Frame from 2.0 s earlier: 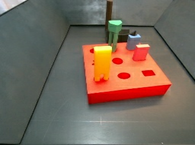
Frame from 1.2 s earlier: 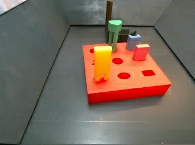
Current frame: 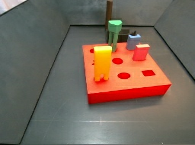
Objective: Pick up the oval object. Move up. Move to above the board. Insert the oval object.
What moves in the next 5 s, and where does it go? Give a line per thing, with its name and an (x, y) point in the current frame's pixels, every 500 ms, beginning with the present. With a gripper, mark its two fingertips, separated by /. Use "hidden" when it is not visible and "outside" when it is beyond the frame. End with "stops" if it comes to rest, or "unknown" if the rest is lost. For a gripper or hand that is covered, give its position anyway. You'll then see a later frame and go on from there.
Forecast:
brown oval peg: (108, 15) (108, 15) (108, 15) (108, 15) (106, 16) (106, 17) (106, 14) (106, 8) hidden hidden hidden
gripper: outside/(110, 0) (121, 2)/(106, 3) (120, 6)/(105, 7) (114, 10)/(99, 10) (110, 10)/(103, 10) (110, 10)/(103, 11) (110, 9)/(103, 9) outside outside outside outside

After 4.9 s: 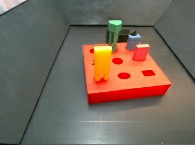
brown oval peg: hidden hidden (100, 1) (95, 4) (89, 7) (105, 8) (122, 8) (128, 14) (125, 19) (121, 22) (128, 27)
gripper: outside outside outside outside outside outside outside outside outside (130, 10)/(123, 6) (138, 17)/(132, 12)

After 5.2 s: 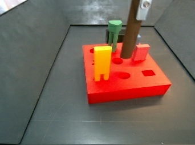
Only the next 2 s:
brown oval peg: (133, 28) (138, 37) (135, 43) (133, 47) (130, 51)
gripper: (142, 20)/(136, 14) (147, 34)/(143, 27) (144, 40)/(140, 32) (140, 45)/(137, 37) (138, 48)/(135, 40)

